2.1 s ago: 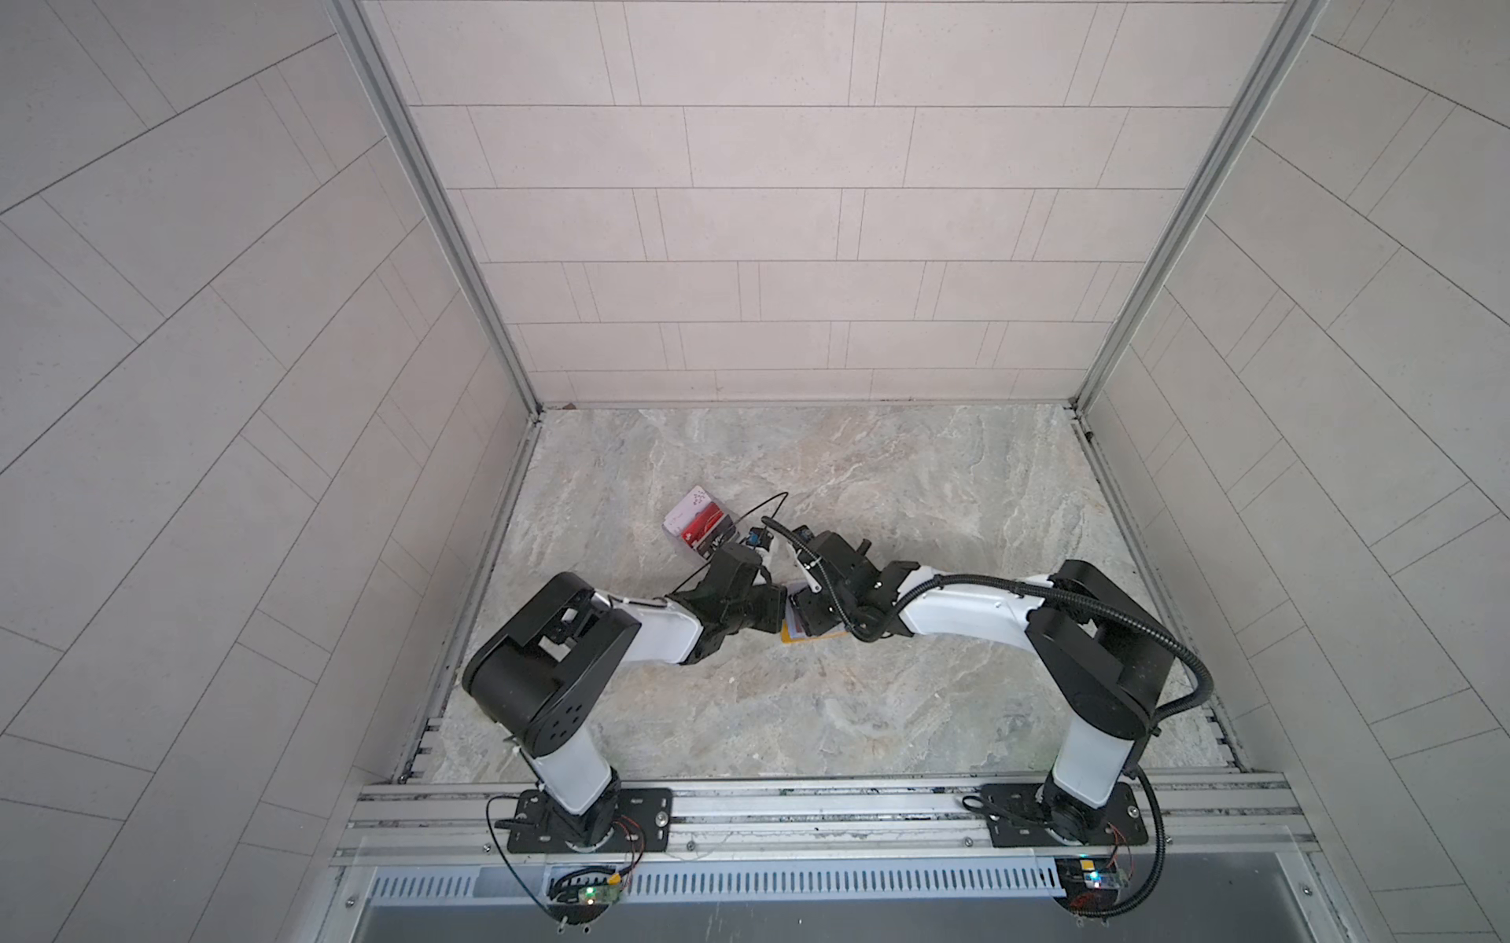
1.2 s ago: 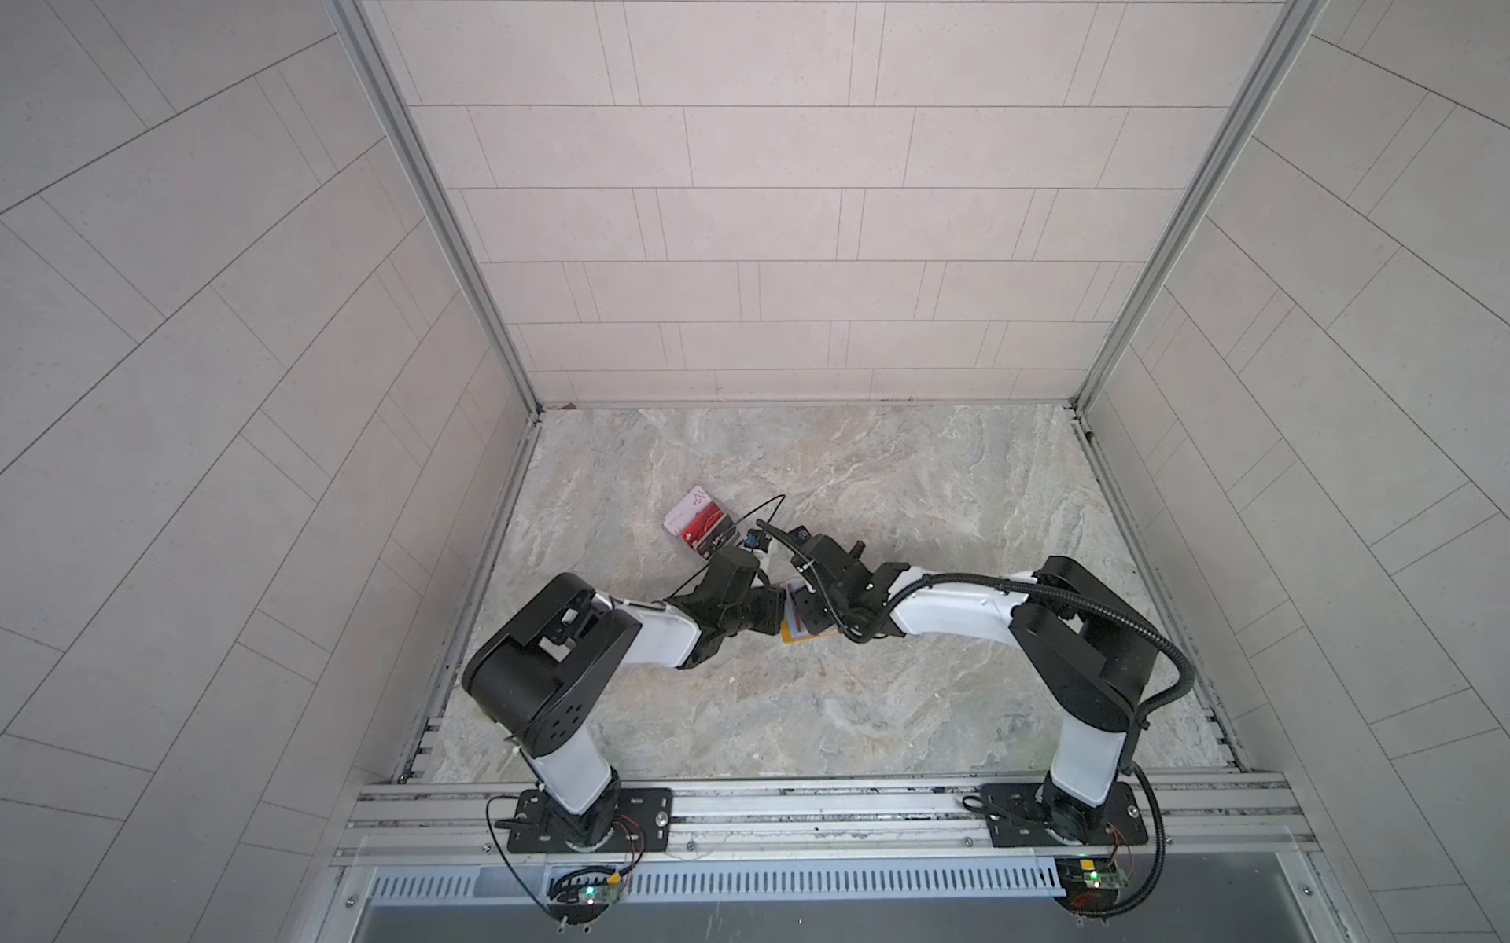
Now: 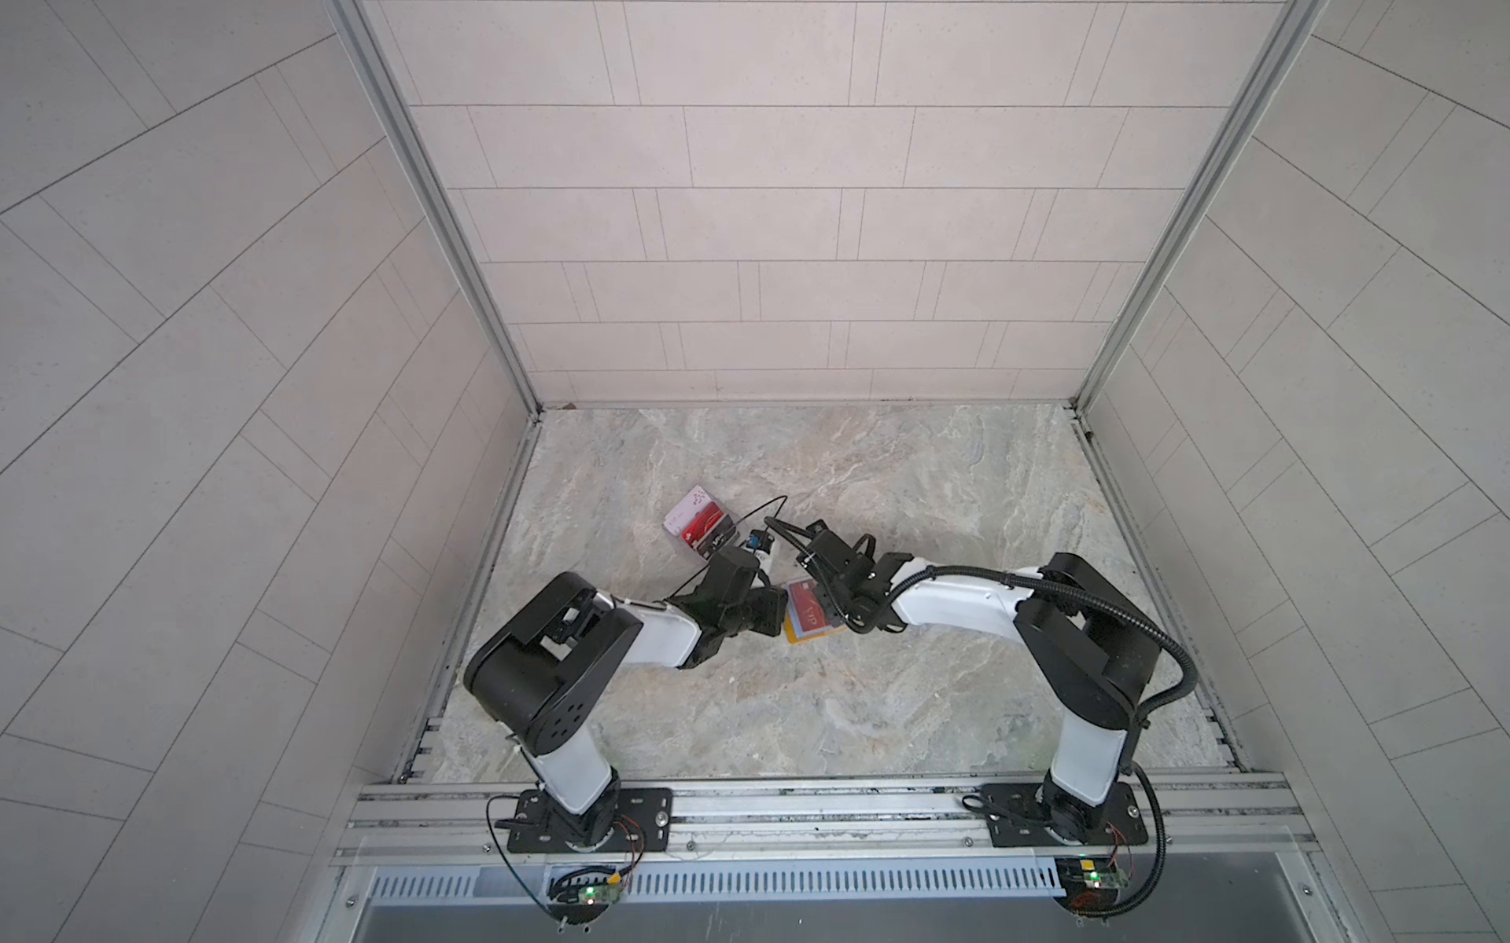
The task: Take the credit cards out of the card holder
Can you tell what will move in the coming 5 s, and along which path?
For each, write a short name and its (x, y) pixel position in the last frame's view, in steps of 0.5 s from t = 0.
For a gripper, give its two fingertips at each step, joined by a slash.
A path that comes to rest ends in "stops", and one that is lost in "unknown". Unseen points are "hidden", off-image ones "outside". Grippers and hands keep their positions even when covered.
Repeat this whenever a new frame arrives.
right gripper: (826, 613)/(819, 594) (846, 605)/(837, 584) (861, 591)/(853, 573) (856, 590)/(850, 578) (845, 598)/(841, 588) (838, 601)/(836, 593) (833, 601)/(832, 594) (830, 601)/(830, 594) (826, 599)/(826, 592) (822, 594)/(822, 588) (813, 594)/(813, 587)

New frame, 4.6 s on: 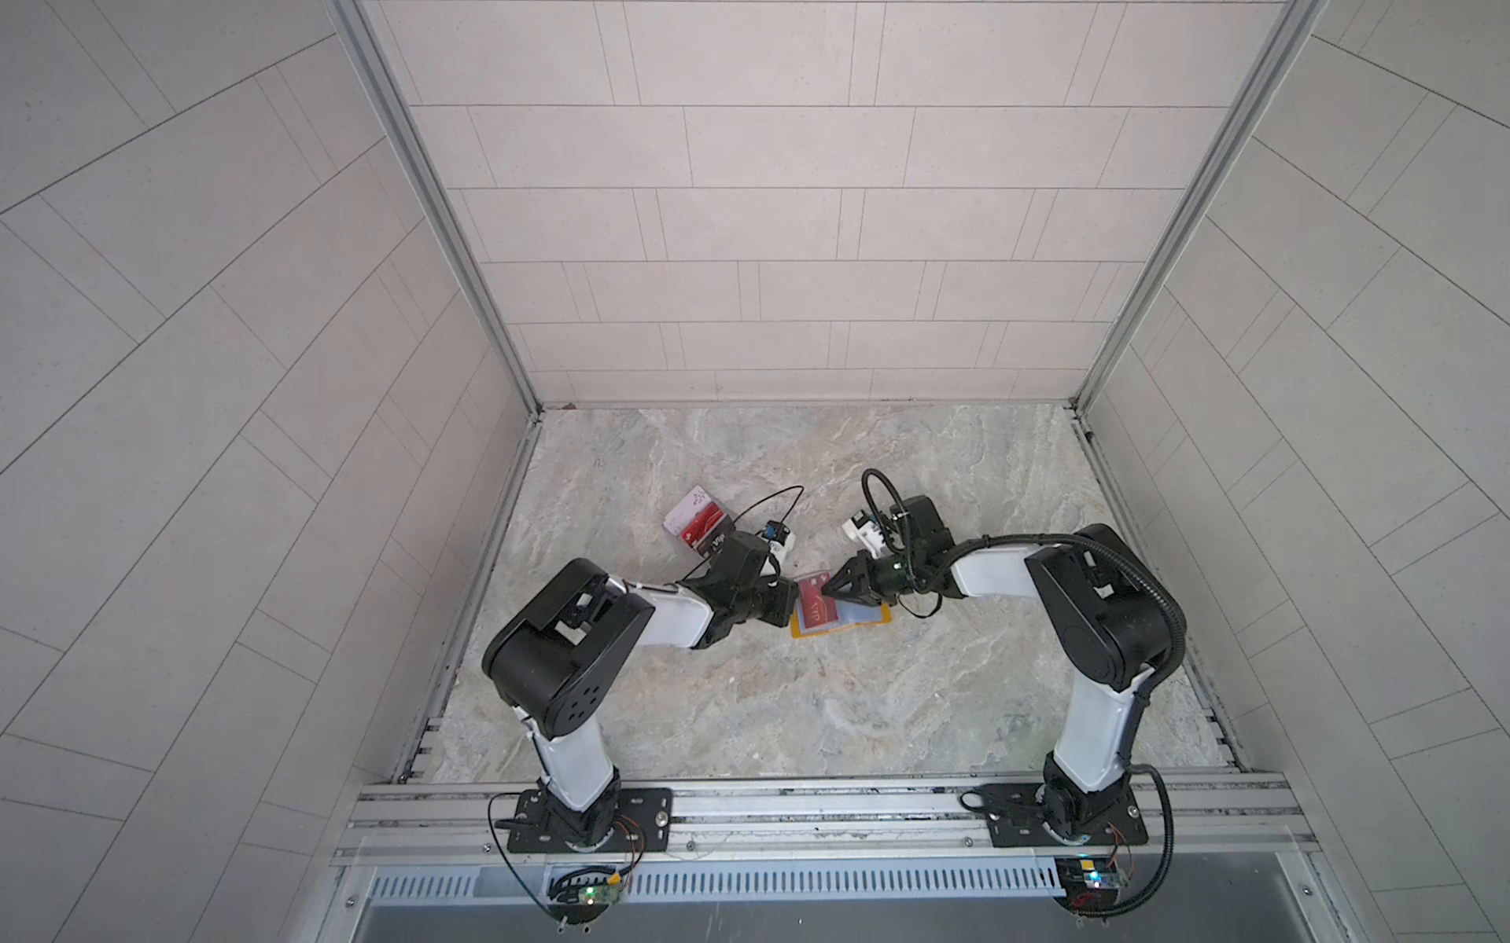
red VIP card: (816, 601) (816, 601) (818, 602) (824, 602) (831, 596) (840, 589) (845, 592) (849, 594) (858, 590) (867, 582) (870, 574)
right gripper: (821, 594)/(821, 587) (811, 594)/(811, 587) (806, 595)/(806, 589) (813, 594)/(813, 591) (823, 587)/(823, 587) (833, 580)/(833, 580) (840, 585)/(840, 585) (847, 587)/(847, 587) (854, 583)/(854, 583) (863, 575)/(863, 575) (865, 567)/(865, 567)

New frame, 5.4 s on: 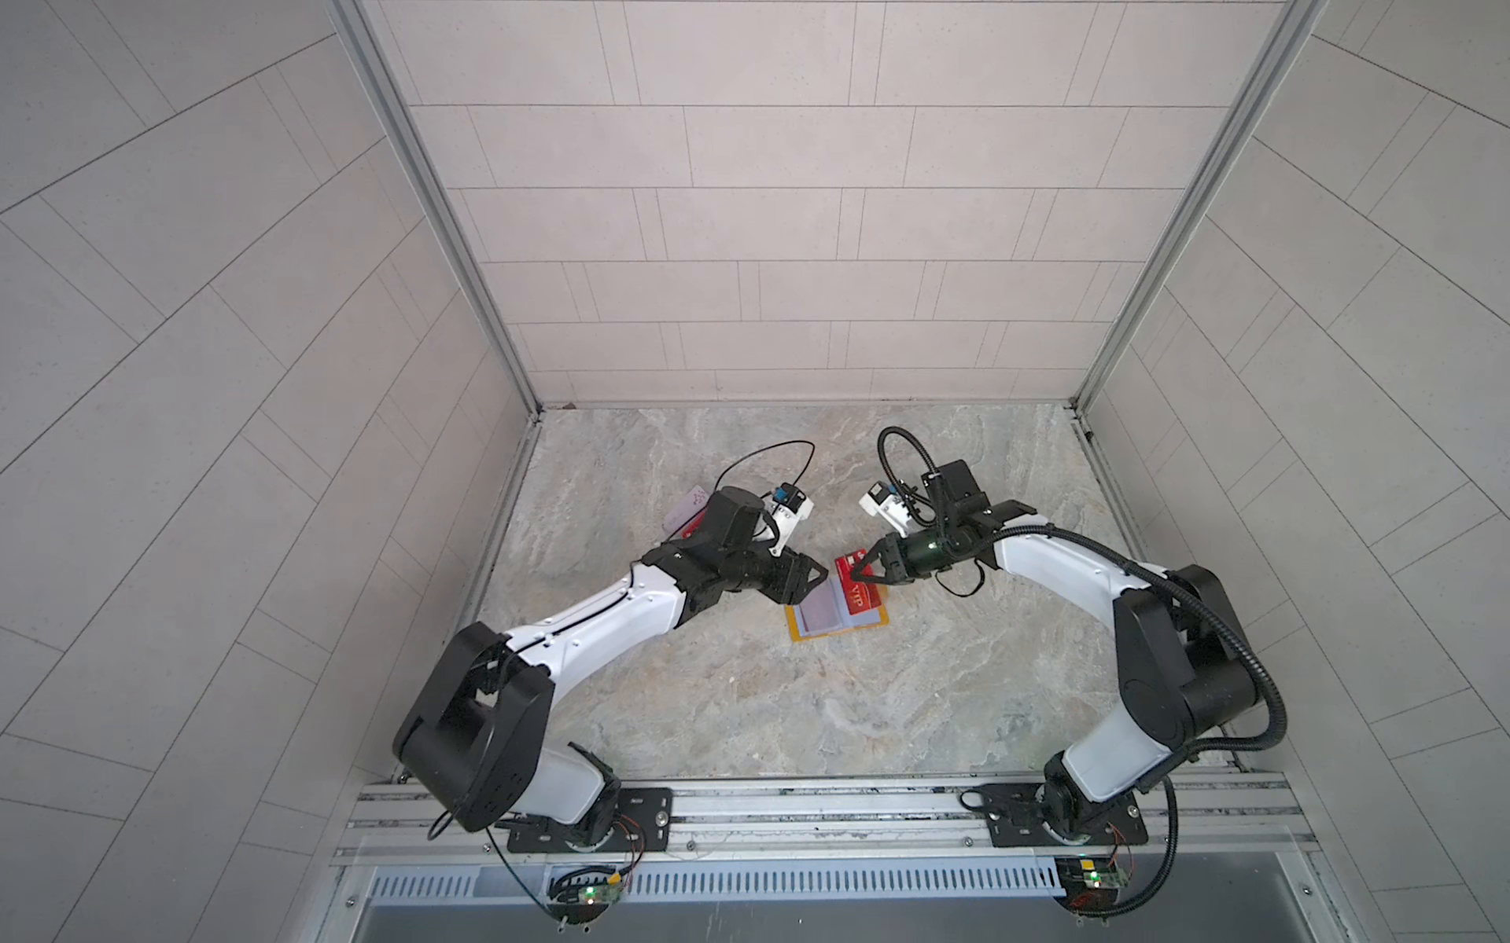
red VIP card: (859, 580) (845, 613) (845, 619) (845, 625) (845, 627) (845, 610) (834, 574) (821, 536) (822, 509) stops
left gripper: (828, 573)/(821, 580) (838, 592)/(828, 604) (836, 598)/(828, 607) (834, 604)/(828, 611) (832, 607)/(829, 610) (832, 595)/(832, 595) (819, 565)/(819, 565) (802, 533)/(802, 533) (799, 510)/(799, 510) stops
right gripper: (854, 573)/(854, 573) (835, 608)/(835, 608) (836, 614)/(836, 614) (837, 620)/(837, 620) (838, 621)/(839, 624) (838, 599)/(845, 611) (847, 571)/(858, 579) (859, 545)/(872, 546) (856, 528)/(871, 524) (848, 518)/(861, 513) (845, 513)/(853, 508)

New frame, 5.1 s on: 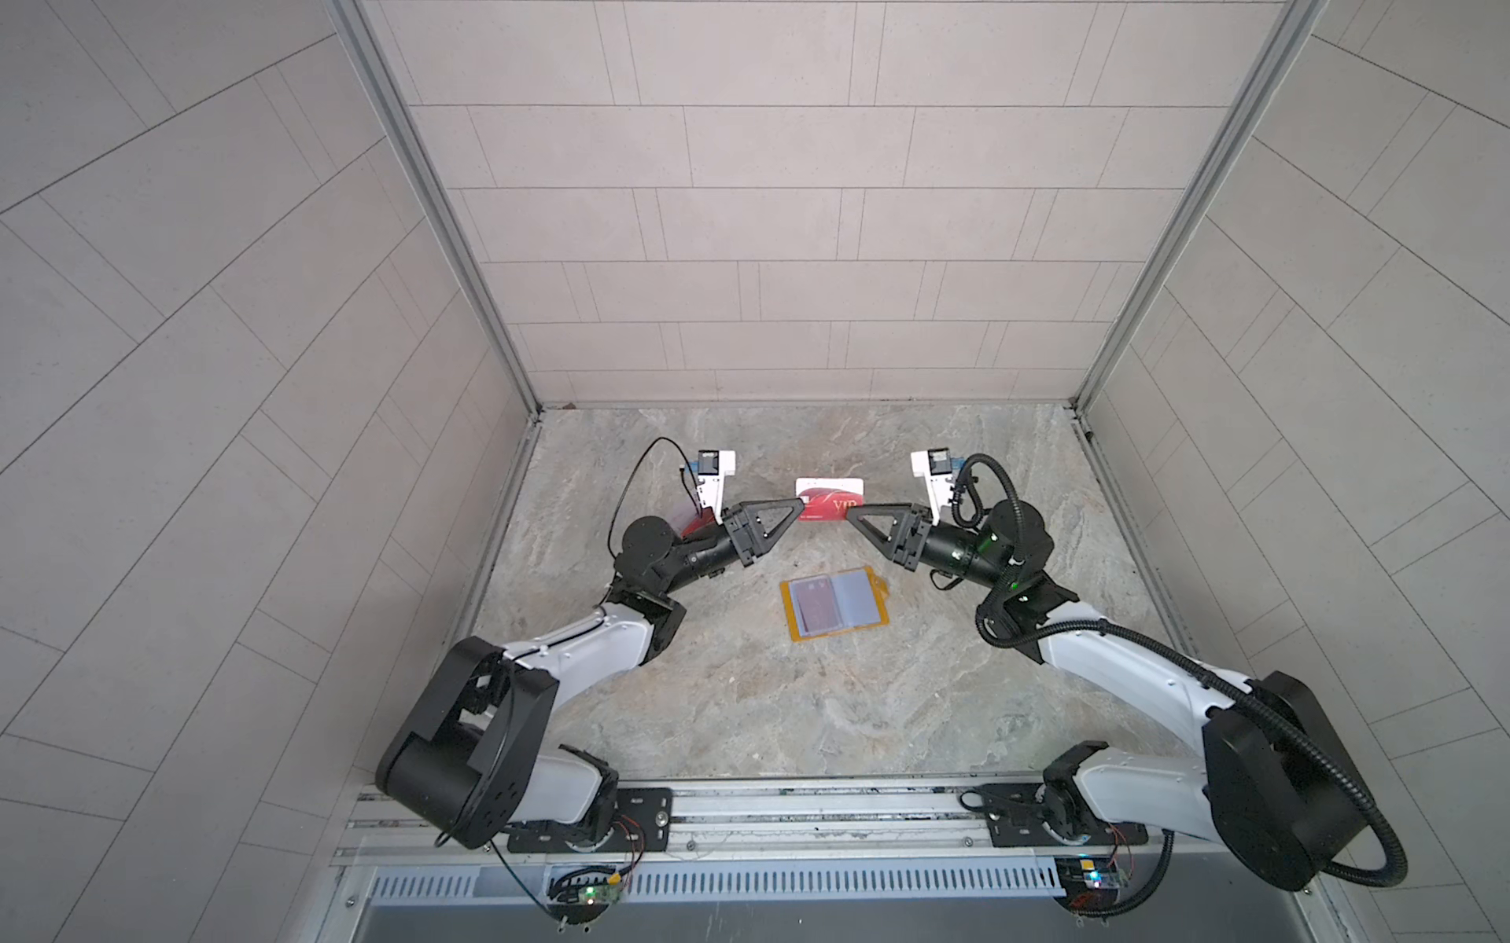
red VIP card: (828, 500) (828, 502) (828, 509) (830, 533) (821, 573) (809, 604) (805, 613) (800, 615) (795, 618) (786, 605) (762, 572)
left gripper: (805, 500)/(805, 500) (802, 504)/(802, 504) (782, 515)/(802, 524) (761, 527)/(791, 543) (764, 547)/(793, 573) (779, 578)/(790, 608) (788, 594)/(793, 618) (789, 601)/(793, 616) (791, 609)/(793, 615) (783, 602)/(783, 602) (757, 576)/(757, 576)
right gripper: (845, 512)/(852, 507) (845, 512)/(845, 511) (845, 516)/(845, 516) (849, 538)/(849, 538) (842, 571)/(842, 571) (828, 596)/(828, 596) (823, 606)/(823, 606) (821, 607)/(821, 607) (819, 608)/(819, 608) (828, 597)/(834, 599) (851, 570)/(860, 571)

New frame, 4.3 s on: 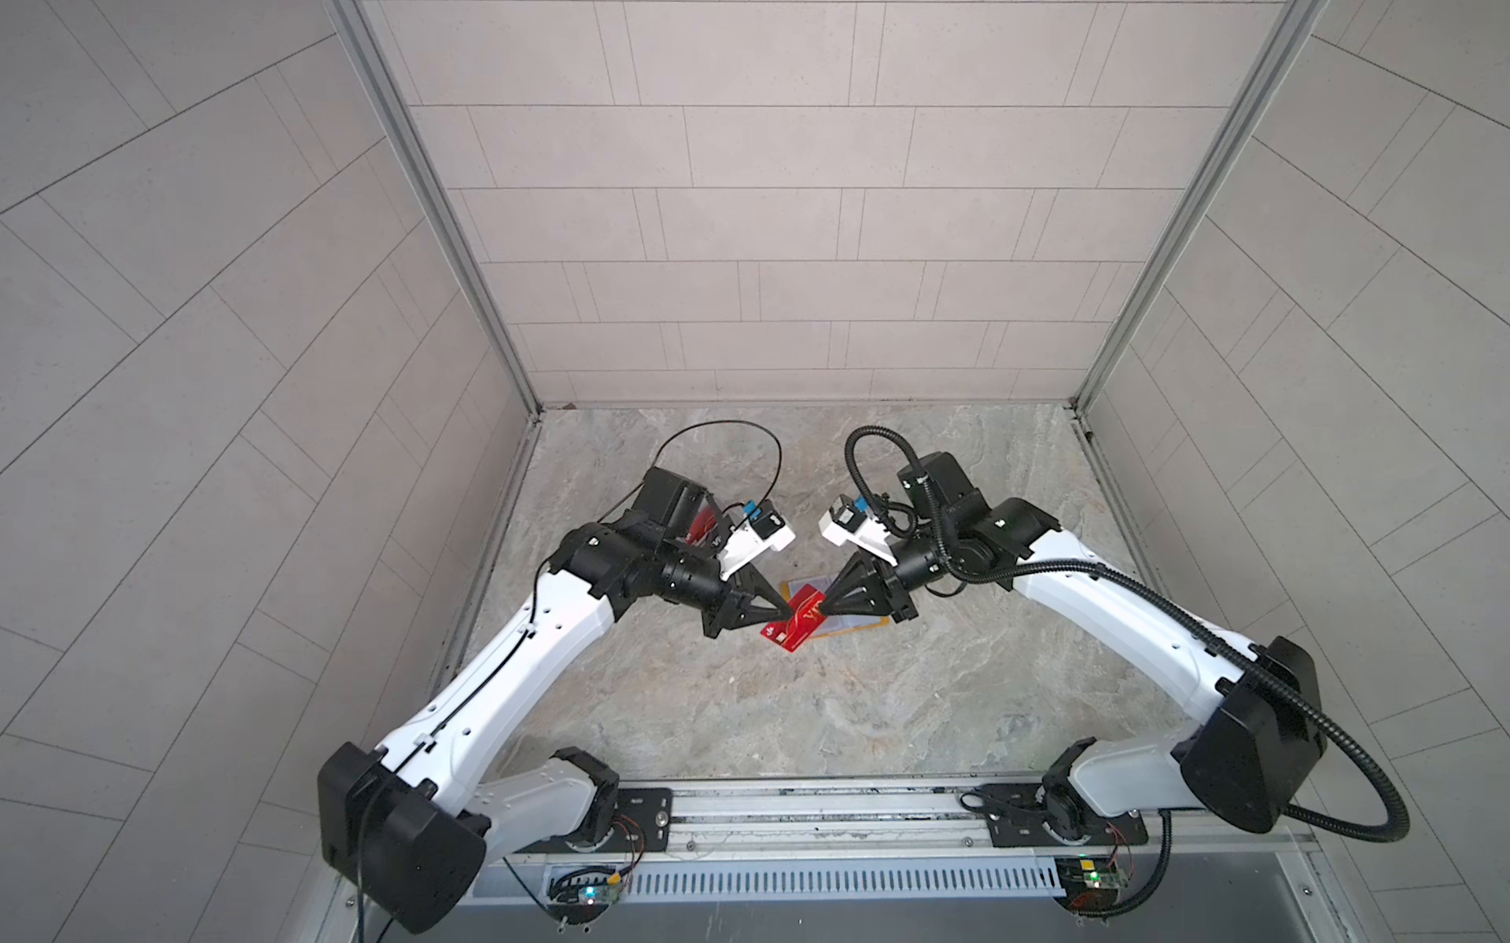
red VIP card: (795, 618) (772, 585) (748, 552) (725, 527) (710, 520) (703, 519) hidden hidden hidden (701, 519) (701, 521)
left gripper: (793, 613)/(793, 613) (767, 587)/(767, 587) (742, 560)/(742, 560) (720, 540)/(720, 540) (708, 530)/(708, 530) (700, 521)/(700, 521) (698, 520)/(698, 520) (696, 519)/(696, 519) (696, 519)/(696, 519) (690, 524)/(704, 511) (689, 526)/(705, 509)
right gripper: (819, 608)/(823, 611) (841, 581)/(850, 582) (864, 554)/(876, 554) (881, 538)/(895, 538) (887, 540)/(901, 539) (890, 545)/(904, 543) stops

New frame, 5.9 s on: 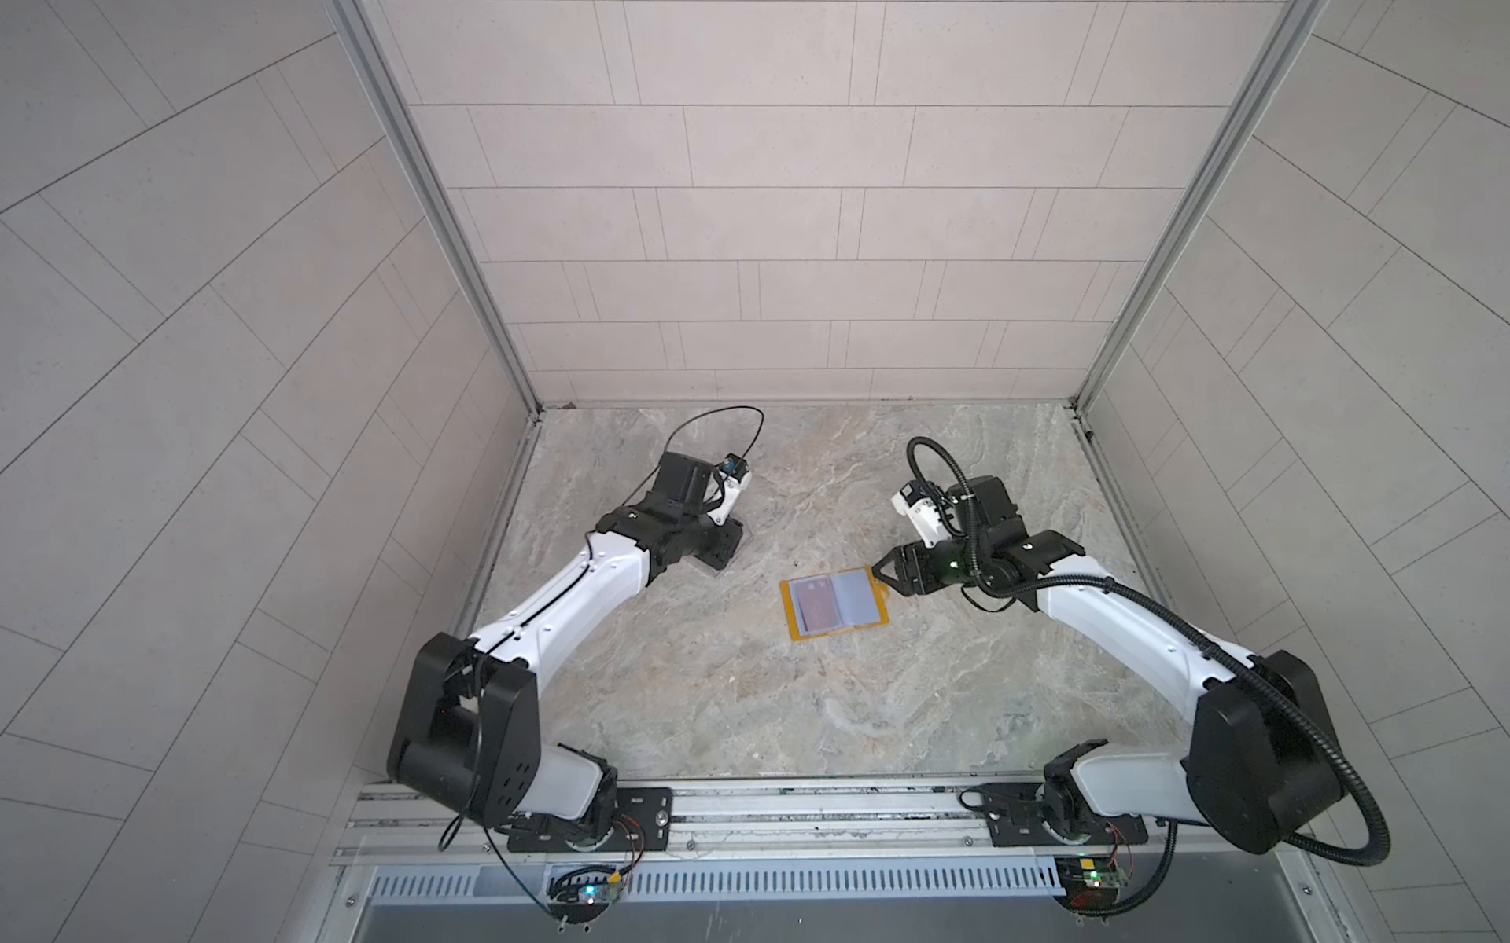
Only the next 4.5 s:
left gripper: (717, 563)/(739, 540) (753, 599)/(769, 578) (781, 608)/(788, 594) (787, 612)/(790, 606) stops
right gripper: (871, 571)/(887, 573) (852, 575)/(868, 589) (842, 585)/(859, 606) (834, 593)/(851, 616) (823, 602)/(839, 629) (810, 616)/(827, 645) (804, 618)/(820, 648) stops

